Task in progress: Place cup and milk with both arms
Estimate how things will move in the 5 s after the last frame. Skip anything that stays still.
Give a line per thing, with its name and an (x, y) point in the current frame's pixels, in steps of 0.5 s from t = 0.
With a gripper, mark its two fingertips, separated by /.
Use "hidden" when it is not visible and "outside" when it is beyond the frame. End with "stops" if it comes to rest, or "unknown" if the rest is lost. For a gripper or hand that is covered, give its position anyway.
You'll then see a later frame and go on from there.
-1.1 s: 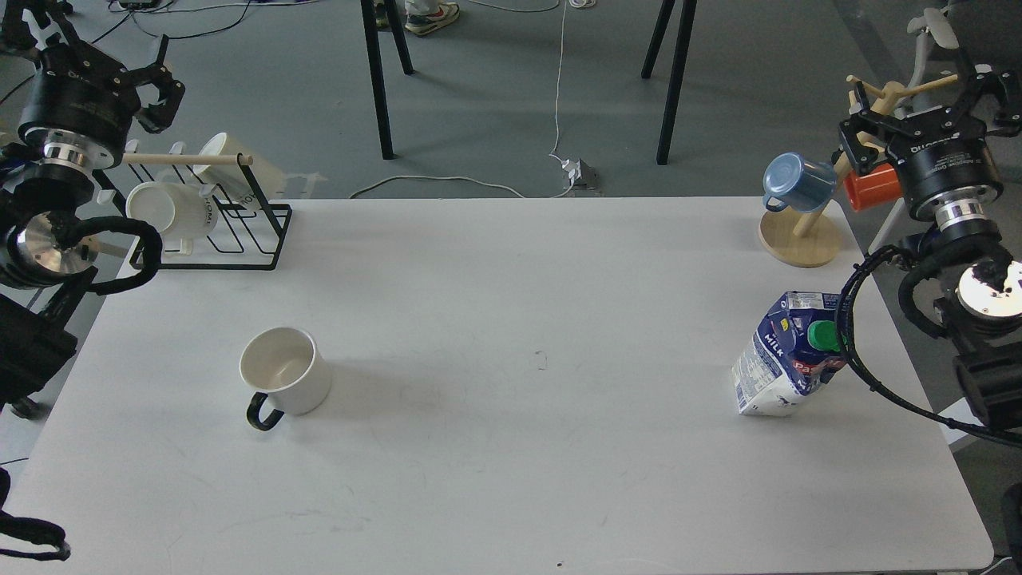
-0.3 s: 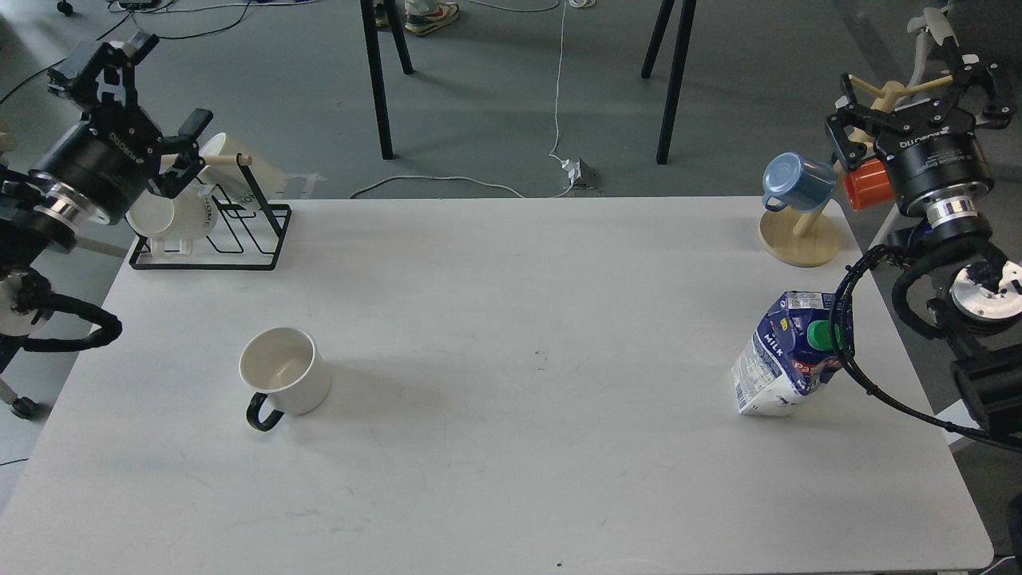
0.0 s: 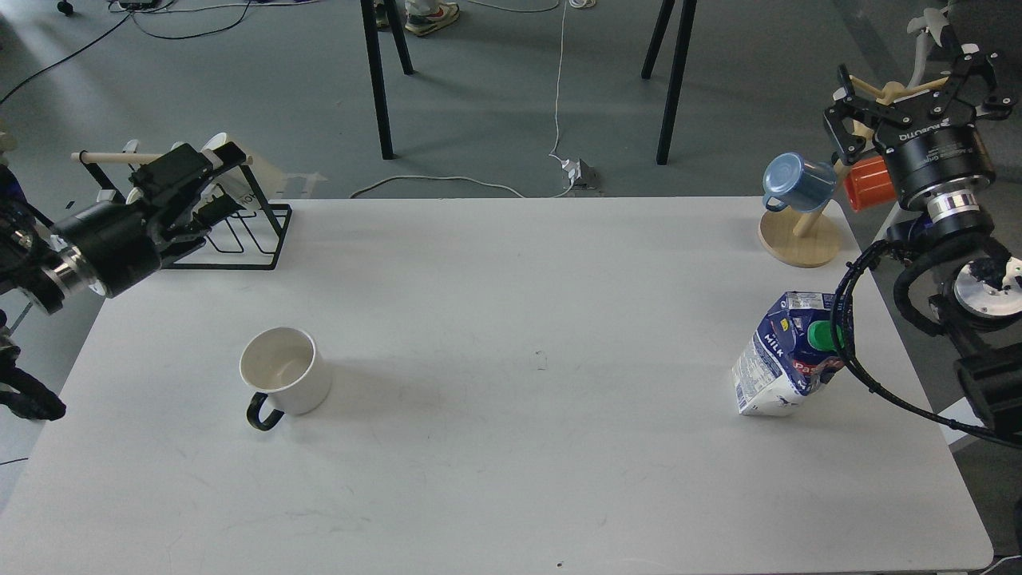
white mug with black handle: (286, 374) (286, 374) (286, 374) (294, 377) (445, 351) (550, 389) (562, 395) (552, 388) (545, 382) stops
robot's left gripper: (239, 171)/(227, 211) (259, 323)/(218, 300) (264, 354)/(248, 345) (268, 346)/(266, 344) (429, 295)/(427, 293) (549, 358)/(546, 355) (537, 357)/(518, 341) (545, 222)/(495, 219) outside/(317, 46) (154, 59)/(231, 107) (157, 61)/(233, 110)
robot's right gripper: (939, 32)/(843, 66) (966, 24)/(866, 59) (961, 28)/(862, 62) (961, 32)/(863, 66) outside/(874, 6) outside outside outside/(886, 13) (1005, 195)/(910, 219) (888, 364)/(811, 381) (855, 416)/(782, 433)

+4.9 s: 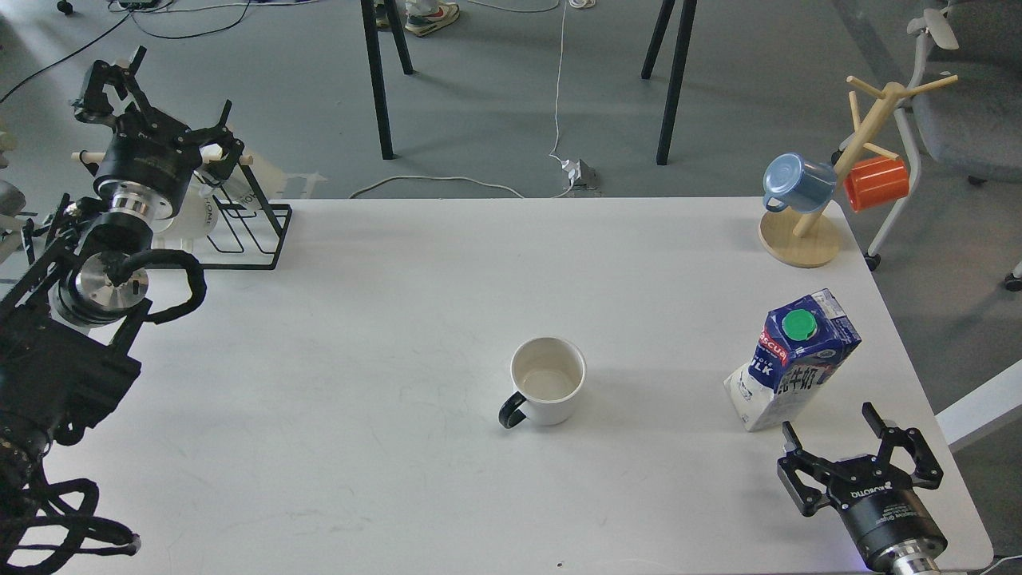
blue and white milk carton: (792, 359) (792, 359) (792, 359) (792, 359) (784, 354) (754, 351) (651, 329) (642, 342) (643, 350) stops
robot's left gripper: (157, 61)/(233, 110) (153, 61)/(229, 110) (139, 65)/(215, 114) (136, 65)/(213, 114) (132, 75)/(208, 124) (132, 81)/(208, 129) (124, 85)/(200, 134) (121, 90)/(197, 138) (102, 78)/(180, 129) stops
robot's right gripper: (859, 404)/(785, 420) (825, 416)/(753, 434) (831, 390)/(757, 406) (836, 369)/(761, 384) (815, 338)/(763, 350) (780, 338)/(733, 350) (666, 314)/(621, 332) (664, 329)/(618, 348) (667, 343)/(602, 371) (688, 368)/(624, 398) (858, 349)/(783, 380)

